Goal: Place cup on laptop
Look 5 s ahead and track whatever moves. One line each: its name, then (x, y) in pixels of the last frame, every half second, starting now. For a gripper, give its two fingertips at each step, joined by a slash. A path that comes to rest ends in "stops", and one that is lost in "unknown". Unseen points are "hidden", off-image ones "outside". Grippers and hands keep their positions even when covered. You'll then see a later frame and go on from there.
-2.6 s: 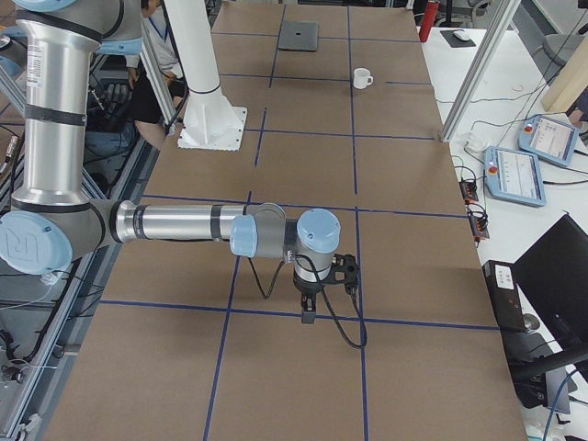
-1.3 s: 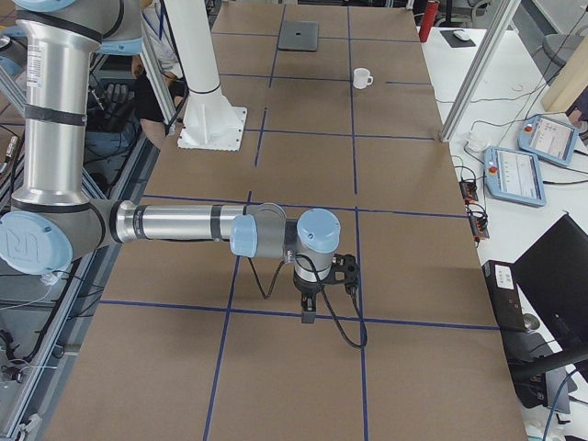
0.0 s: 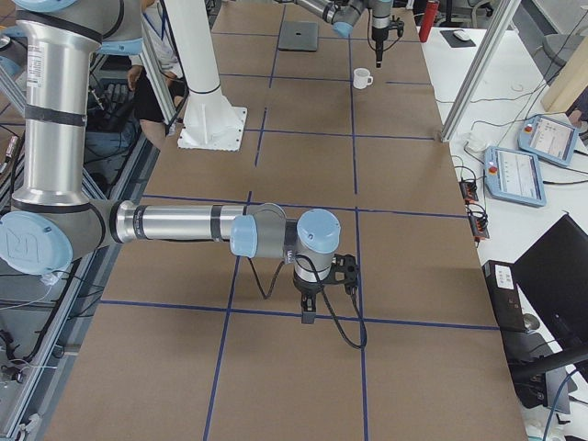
white cup: (362, 78) (362, 78) (361, 75) (355, 66) (350, 56) (336, 44) (307, 27) (302, 26) stops
robot's left gripper: (376, 60)/(376, 69) (377, 68)/(376, 78) (370, 79)/(369, 87) (367, 86)/(367, 87) (370, 70)/(369, 71) (342, 51)/(341, 53) (315, 35)/(314, 37) (307, 33)/(307, 34) (306, 33)/(306, 35) (307, 33)/(306, 35) (309, 25)/(307, 32)

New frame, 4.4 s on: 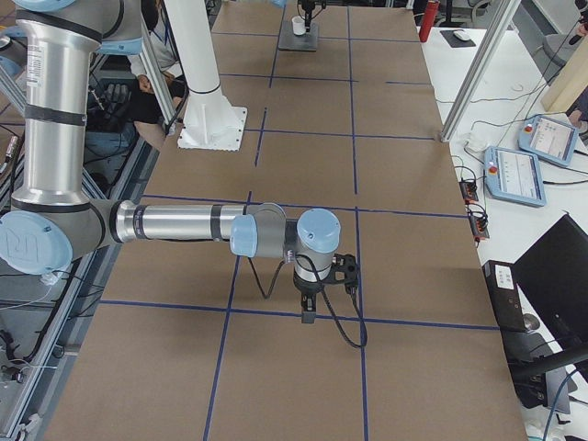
robot's left gripper: (307, 33)/(306, 35) (308, 28)/(306, 34) (315, 3)/(312, 10) outside outside outside outside outside outside stops

